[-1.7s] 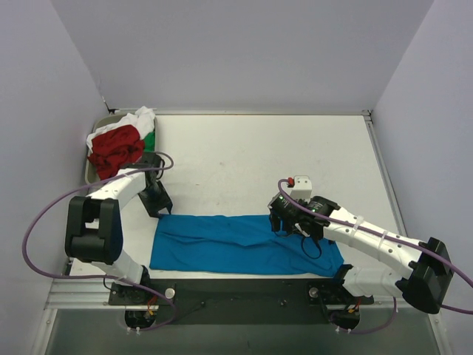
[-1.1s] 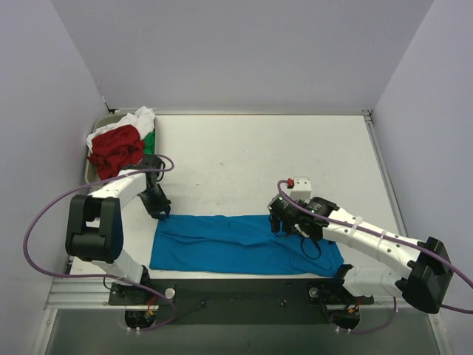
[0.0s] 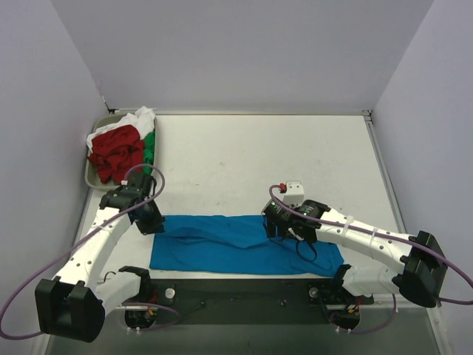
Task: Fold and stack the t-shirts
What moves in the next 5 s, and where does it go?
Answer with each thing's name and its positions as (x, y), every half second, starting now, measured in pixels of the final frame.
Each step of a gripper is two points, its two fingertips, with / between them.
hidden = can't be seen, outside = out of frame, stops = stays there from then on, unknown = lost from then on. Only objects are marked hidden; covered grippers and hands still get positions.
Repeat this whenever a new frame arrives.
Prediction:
blue t-shirt: (245, 245) (245, 246) (245, 246) (245, 246) (244, 243) (243, 239) (246, 225) (250, 208) (251, 204) stops
left gripper: (160, 233)/(164, 231) (153, 243)/(166, 235) (171, 238)/(194, 227) (198, 236)/(220, 230) (194, 235)/(216, 228) (189, 233)/(211, 225) (192, 220)/(213, 211) (198, 205)/(218, 196) (200, 192)/(220, 184) (198, 185)/(218, 176) (195, 189)/(215, 181)
right gripper: (268, 237)/(283, 240) (266, 237)/(281, 240) (272, 227)/(293, 231) (284, 224)/(310, 230) (287, 226)/(313, 231) (289, 226)/(316, 231) (291, 212)/(317, 219) (295, 194)/(320, 200) (295, 187)/(317, 192) (290, 188)/(308, 192) (286, 189)/(301, 193)

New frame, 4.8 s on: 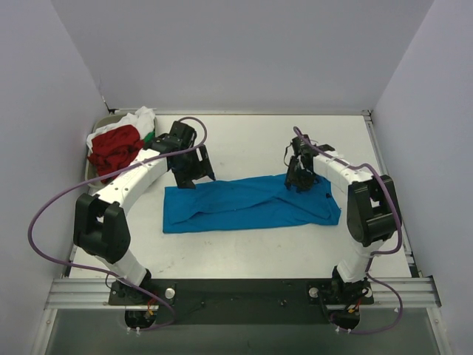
left gripper: (195, 189)/(215, 180) (194, 189)/(214, 181) (194, 193)/(214, 185) (194, 194)/(214, 186) (194, 196)/(214, 189) (195, 198)/(215, 191) (196, 198)/(216, 192) (197, 199)/(217, 192) (200, 200)/(220, 194) stops
right gripper: (287, 189)/(302, 192) (286, 190)/(299, 193) (290, 193)/(299, 197) (285, 193)/(293, 196) (278, 194)/(293, 198) (275, 192)/(298, 197) (284, 189)/(309, 193) (290, 200)/(316, 204) (290, 206)/(315, 212) (279, 197)/(304, 200) (284, 207)/(308, 209)

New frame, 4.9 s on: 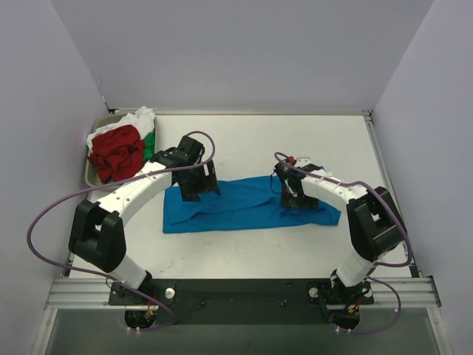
blue t-shirt: (250, 205) (250, 205) (251, 204) (252, 204) (253, 203) (253, 203) (253, 202) (252, 200) (243, 192) (228, 189) (225, 189)
left gripper: (200, 201)/(220, 195) (201, 199)/(223, 195) (203, 197)/(226, 195) (204, 197)/(228, 197) (201, 207)/(224, 206) (202, 206)/(225, 206) (199, 199)/(224, 199) (198, 197)/(223, 197) (194, 195)/(219, 194) (191, 196)/(216, 195) (188, 195)/(212, 195)
right gripper: (284, 207)/(308, 209) (285, 203)/(309, 208) (286, 199)/(310, 206) (288, 195)/(311, 206) (293, 193)/(313, 206) (296, 176)/(312, 190) (295, 177)/(311, 192) (288, 169)/(304, 186) (276, 149)/(293, 165) (241, 143)/(259, 154) (260, 124)/(280, 134)

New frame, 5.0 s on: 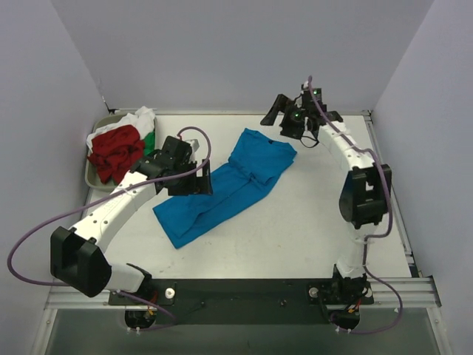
blue t-shirt: (225, 189) (225, 189) (225, 190) (225, 190) (243, 208) (251, 215) (251, 215) (251, 215) (251, 215) (251, 215) (244, 209)
left gripper: (188, 195)/(212, 195) (182, 206)/(207, 205) (181, 220)/(206, 217) (182, 231)/(207, 227) (229, 267)/(254, 264) (258, 279)/(283, 275) (260, 233)/(285, 232) (215, 196)/(240, 190) (184, 196)/(208, 187) (180, 195)/(203, 185) (177, 192)/(199, 182)
right gripper: (261, 124)/(281, 134) (263, 161)/(286, 170) (269, 177)/(293, 188) (274, 185)/(298, 196) (279, 187)/(302, 197) (285, 183)/(308, 195) (276, 167)/(298, 175) (254, 161)/(274, 170) (234, 168)/(251, 176) (232, 179)/(246, 188) (229, 170)/(238, 181)

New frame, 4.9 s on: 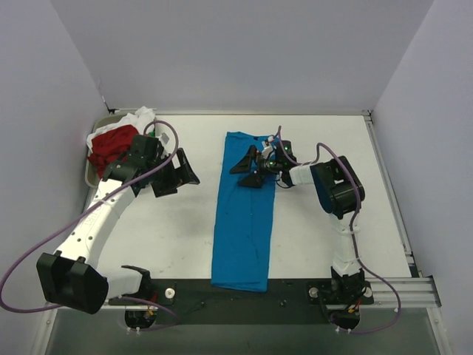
blue t-shirt: (245, 211) (241, 198) (241, 190) stops
left gripper: (177, 192)/(200, 183) (175, 192)/(197, 181) (176, 192)/(198, 183) (177, 205)/(199, 198) (188, 253)/(212, 249) (196, 257)/(219, 250) (206, 256)/(226, 247) (210, 261)/(226, 252) (213, 263)/(228, 254) (215, 261)/(227, 254) (214, 259)/(224, 253)
right gripper: (230, 172)/(239, 183) (225, 160)/(233, 172) (228, 151)/(237, 162) (233, 170)/(254, 172) (279, 241)/(300, 247) (269, 252)/(288, 256) (258, 247)/(276, 253) (251, 251)/(269, 258) (256, 254)/(274, 263) stops

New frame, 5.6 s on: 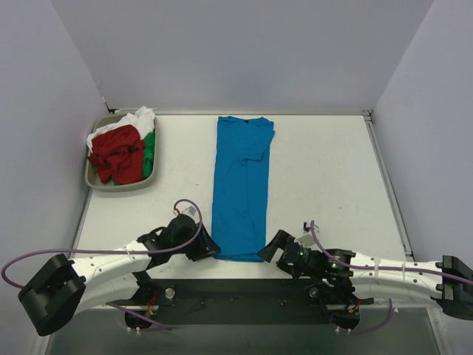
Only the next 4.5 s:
left gripper: (213, 256)/(220, 251) (214, 256)/(216, 253) (209, 257)/(211, 254) stops
right gripper: (258, 254)/(277, 264) (254, 252)/(272, 263) (250, 252)/(265, 262) (242, 252)/(252, 261) (237, 250)/(246, 260) (231, 249)/(241, 258) (229, 248)/(239, 258) (243, 252)/(254, 261) (247, 256)/(252, 260) (252, 256)/(256, 260)

